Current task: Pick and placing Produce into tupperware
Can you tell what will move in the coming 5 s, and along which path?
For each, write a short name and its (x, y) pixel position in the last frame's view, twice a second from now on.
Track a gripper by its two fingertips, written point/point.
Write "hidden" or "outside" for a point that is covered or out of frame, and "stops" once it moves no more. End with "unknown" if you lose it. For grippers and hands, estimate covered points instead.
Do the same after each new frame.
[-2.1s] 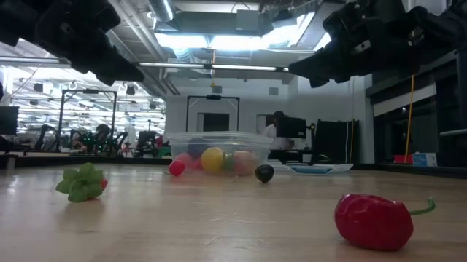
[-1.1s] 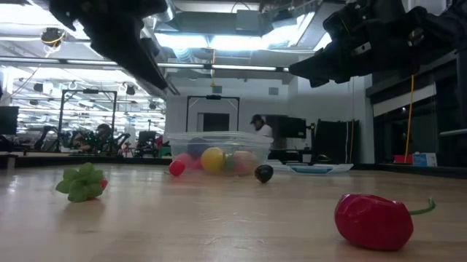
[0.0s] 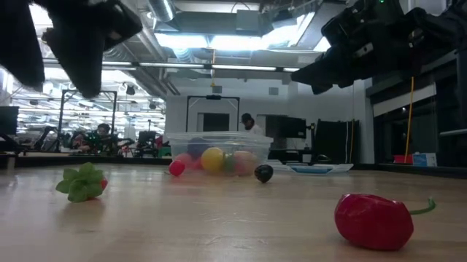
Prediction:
toy strawberry with green leaves: (82, 183) (82, 183) (82, 183) (82, 183) (80, 183) (93, 174) (133, 150) (153, 88) (158, 61) (164, 63) (170, 71)
robot's left gripper: (95, 95)/(45, 84) (110, 141)/(65, 147) (113, 144)/(68, 149) (116, 151)/(72, 158) (102, 192)/(54, 206) (90, 198)/(72, 203) (111, 184)/(97, 189) (150, 102)/(144, 103) (161, 64)/(157, 61) (166, 59)/(161, 54) (174, 73)/(171, 69)
robot's right gripper: (292, 76)/(291, 77) (294, 82)/(294, 82) (294, 82)/(294, 82) (294, 82)/(294, 82) (295, 82)/(294, 83) (294, 82)/(294, 83) (295, 83)/(294, 83) (295, 85)/(295, 85) stops

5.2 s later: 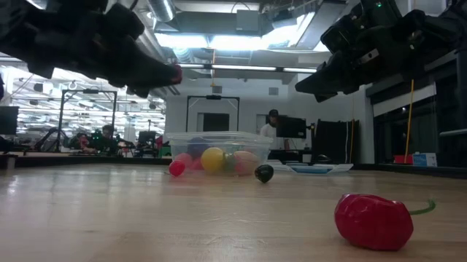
toy strawberry with green leaves: (173, 74) (207, 98) (227, 112) hidden hidden hidden hidden hidden hidden hidden hidden
robot's left gripper: (180, 79)/(178, 76) (207, 103)/(206, 100) (228, 128)/(228, 127) (221, 140)/(221, 140) (212, 146)/(211, 147) (216, 141)/(215, 143) (217, 138)/(217, 140) (221, 131)/(220, 133) (223, 85)/(223, 83) (188, 41)/(185, 35) (153, 35)/(146, 27)
robot's right gripper: (297, 87)/(295, 88) (296, 86)/(295, 88) (298, 90)/(297, 91) (299, 92)/(297, 92) (298, 91)/(297, 92) (298, 90)/(296, 91) (298, 90)/(296, 91) (298, 91)/(296, 91) (299, 92)/(297, 93) (301, 73)/(294, 80) (296, 52)/(282, 64)

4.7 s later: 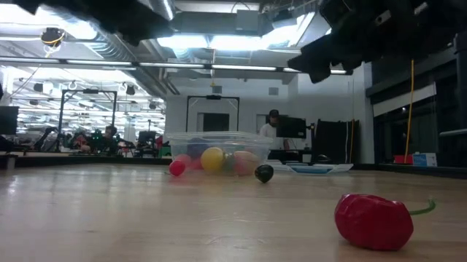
small black toy berry: (264, 173) (264, 173) (264, 173) (264, 173) (264, 173) (264, 173) (260, 162) (259, 132) (270, 101) (282, 77) (298, 82)
robot's left gripper: (174, 33)/(170, 26) (143, 42)/(134, 35) (121, 50)/(110, 44) (120, 54)/(108, 48) (120, 54)/(108, 47) (120, 54)/(108, 48) (120, 54)/(108, 47) (124, 52)/(113, 45) (136, 63)/(129, 59) (154, 73)/(150, 70) (161, 72)/(159, 71)
robot's right gripper: (301, 52)/(288, 64) (286, 59)/(271, 70) (270, 137)/(256, 137) (268, 171)/(255, 165) (265, 176)/(254, 169) (265, 182)/(256, 176) (264, 180)/(259, 178) (249, 119)/(247, 121) (254, 81)/(252, 85) (280, 72)/(277, 77) (290, 80)/(289, 84)

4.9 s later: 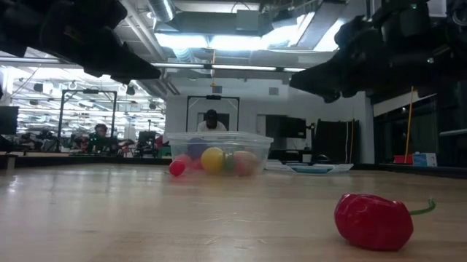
small black toy berry: (298, 80) (297, 87) (271, 97) (246, 106) (230, 116) (217, 127) (208, 136) (195, 152) stops
robot's right gripper: (292, 78)/(289, 82) (289, 87)/(289, 90) (264, 88)/(262, 90) (249, 101)/(245, 104) (222, 122)/(218, 126) (208, 140)/(205, 143) (207, 139)/(204, 143) (203, 136)/(201, 141) (214, 115)/(213, 116) (236, 108)/(236, 108) (238, 69)/(238, 69)

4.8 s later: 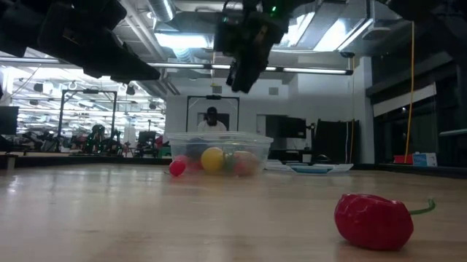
robot's left gripper: (160, 76)/(157, 75) (159, 77)/(156, 74) (162, 69)/(158, 66) (160, 47)/(157, 45) (189, 71)/(182, 67) (183, 70)/(174, 66) (166, 91)/(155, 89) (153, 95)/(138, 91) stops
robot's right gripper: (235, 89)/(235, 89) (260, 73)/(260, 73) (298, 66)/(298, 67) (318, 40)/(317, 41) (326, 15)/(325, 16) (339, 15)/(338, 16) (352, 71)/(351, 72) (382, 48)/(352, 72) (452, 74)/(372, 110) (466, 201)/(377, 196) outside/(378, 241)

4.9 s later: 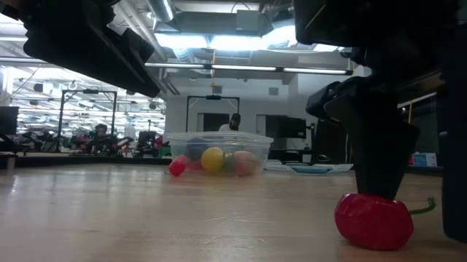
red pepper with green stem: (376, 222) (351, 190) (326, 157) (302, 113) (278, 61) (273, 20) (275, 14) (268, 16) (266, 12) (263, 12) (263, 17)
robot's left gripper: (156, 94)/(140, 89) (156, 94)/(140, 89) (156, 94)/(140, 89) (157, 93)/(142, 87) (185, 78)/(179, 73) (188, 42)/(179, 29) (194, 28)/(185, 14) (222, 27)/(216, 13) (233, 49)/(230, 33) (263, 51)/(262, 37) (268, 34)/(266, 18)
robot's right gripper: outside/(377, 238) (416, 255)/(406, 251) (384, 212)/(384, 212) (308, 103)/(308, 103) (277, 60)/(277, 60) (288, 53)/(288, 53) (280, 47)/(280, 47) (272, 40)/(272, 40) (273, 37)/(273, 37) (267, 34)/(267, 34) (268, 42)/(268, 42)

